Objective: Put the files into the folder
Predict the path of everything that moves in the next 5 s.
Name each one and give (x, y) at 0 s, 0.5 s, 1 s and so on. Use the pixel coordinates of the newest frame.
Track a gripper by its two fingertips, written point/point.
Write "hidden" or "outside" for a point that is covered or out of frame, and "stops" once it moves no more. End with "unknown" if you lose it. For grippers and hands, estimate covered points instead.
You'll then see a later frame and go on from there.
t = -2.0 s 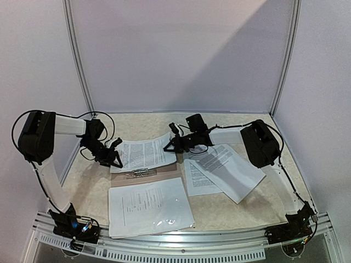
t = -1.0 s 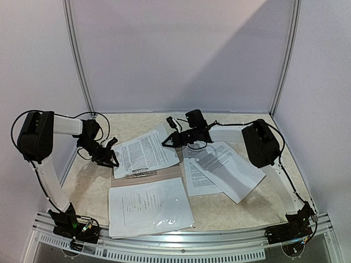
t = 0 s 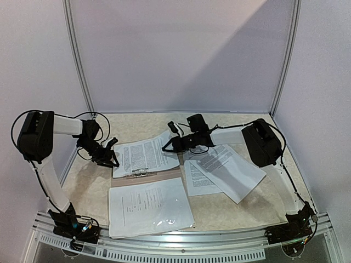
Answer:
robot's left gripper: (114, 167)/(119, 166) (113, 167)/(118, 166) (110, 164)/(116, 164) (110, 166)/(116, 165) (110, 166)/(116, 166) (111, 166)/(116, 166) (112, 166)/(115, 166) (113, 167)/(115, 167) (113, 168)/(117, 167) (111, 166)/(115, 166) (119, 157)/(123, 159)
robot's right gripper: (163, 150)/(167, 149) (167, 143)/(174, 143) (170, 146)/(175, 147) (172, 148)/(178, 148) (172, 147)/(175, 147) (171, 150)/(174, 150) (170, 151)/(173, 151) (171, 149)/(174, 149) (172, 151)/(175, 151) (172, 144)/(177, 143) (164, 151)/(166, 151)

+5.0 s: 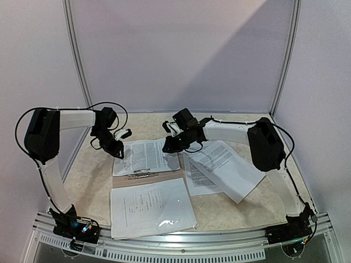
paper sheet with short text block: (228, 170) (228, 170) (228, 170) (228, 170) (228, 170) (228, 170) (228, 170) (227, 170) (224, 170) (222, 169) (229, 142)
robot's left gripper: (119, 156)/(123, 158) (118, 163)/(122, 166) (117, 163)/(121, 166) (117, 163)/(122, 167) (117, 161)/(122, 166) (115, 154)/(121, 159) (116, 146)/(123, 154) (118, 146)/(125, 155) (117, 145)/(124, 155) (117, 144)/(124, 154) (119, 137)/(125, 149)
robot's right gripper: (164, 150)/(166, 150) (165, 155)/(167, 155) (165, 158)/(167, 158) (165, 159)/(167, 159) (166, 161)/(167, 161) (170, 144)/(178, 144) (243, 162)/(258, 165) (255, 173)/(270, 181) (254, 159)/(260, 170) (256, 171)/(257, 174) (258, 137)/(258, 137)

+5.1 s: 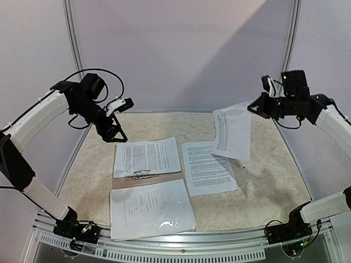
paper sheet with short text block: (233, 131) (200, 136) (167, 141) (140, 143) (139, 132) (153, 116) (159, 108) (157, 106) (154, 105) (142, 134) (144, 139)
robot's left gripper: (120, 128)/(127, 141) (115, 122)/(120, 138) (120, 123)/(116, 146) (121, 139)/(121, 139) (121, 132)/(121, 133) (110, 115)/(114, 132) (108, 117)/(112, 121) (119, 113)/(122, 114) (118, 113)/(118, 113) (114, 132)/(114, 132) (117, 141)/(117, 141)
robot's right gripper: (247, 110)/(247, 110) (180, 115)/(180, 115) (166, 116)/(166, 116) (161, 121)/(163, 117) (160, 133)/(164, 123) (174, 109)/(174, 109) (175, 101)/(175, 101) (175, 101)/(175, 101) (174, 99)/(174, 99) (159, 126)/(159, 126) (160, 132)/(160, 132)

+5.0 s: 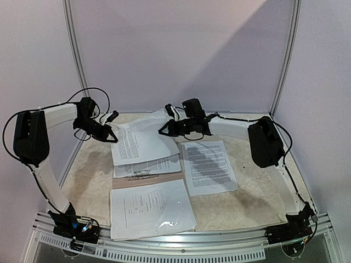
paper sheet with short text block: (144, 139) (145, 141) (145, 150) (144, 148) (145, 151) (146, 153) (149, 156) (149, 157) (148, 157) stops
robot's left gripper: (117, 141)/(117, 141) (118, 143)/(118, 143) (118, 149)/(118, 149) (118, 147)/(118, 148) (120, 148)/(120, 148) (119, 149)/(121, 149) (114, 149)/(120, 153) (113, 150)/(117, 153) (115, 155)/(118, 156) (116, 157)/(119, 158) (114, 160)/(117, 161)
robot's right gripper: (160, 132)/(160, 132) (160, 135)/(160, 135) (160, 144)/(161, 145) (162, 142)/(162, 142) (163, 147)/(163, 147) (165, 150)/(167, 151) (166, 149)/(176, 152) (174, 146)/(186, 147) (173, 148)/(181, 149) (171, 146)/(176, 147) (168, 147)/(173, 148)

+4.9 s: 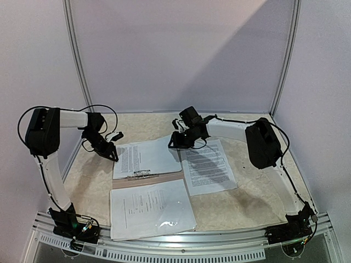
paper sheet with full-page paragraphs: (207, 167) (207, 167) (207, 167) (207, 167) (209, 166) (205, 159) (183, 137) (174, 128) (162, 120) (160, 107) (157, 99)
robot's left gripper: (115, 159)/(118, 160) (113, 159)/(117, 161) (109, 154)/(114, 157) (103, 144)/(113, 150) (102, 142)/(111, 148) (109, 132)/(116, 139) (132, 107)/(134, 122) (145, 116)/(147, 123) (139, 118)/(139, 118) (129, 105)/(129, 105) (124, 88)/(124, 88)
robot's right gripper: (168, 147)/(174, 147) (166, 147)/(174, 147) (171, 135)/(184, 135) (214, 158)/(234, 153) (219, 163)/(220, 163) (220, 147)/(221, 147) (195, 124)/(195, 123) (188, 120)/(188, 120) (186, 131)/(199, 111) (201, 132)/(213, 122) (196, 116)/(204, 108)

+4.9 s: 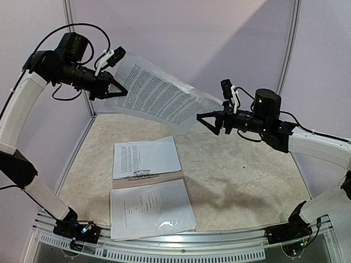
paper sheet with full-page paragraphs: (159, 96) (153, 105) (146, 114) (143, 127) (145, 137) (143, 145) (144, 152) (145, 155) stops
robot's left gripper: (126, 93)/(126, 93) (126, 88)/(126, 88) (122, 107)/(123, 107) (118, 136)/(118, 136) (122, 147)/(122, 147) (122, 156)/(122, 156) (118, 160)/(122, 160) (115, 162)/(119, 162) (115, 163)/(118, 163) (114, 163)/(118, 164) (110, 162)/(117, 163)
robot's right gripper: (197, 118)/(206, 109) (195, 105)/(197, 103) (184, 98)/(184, 98) (169, 134)/(169, 134) (166, 139)/(166, 139) (164, 145)/(164, 146) (165, 148)/(166, 149) (167, 152)/(167, 152) (166, 152)/(167, 152) (165, 153)/(166, 154) (167, 151)/(174, 153)

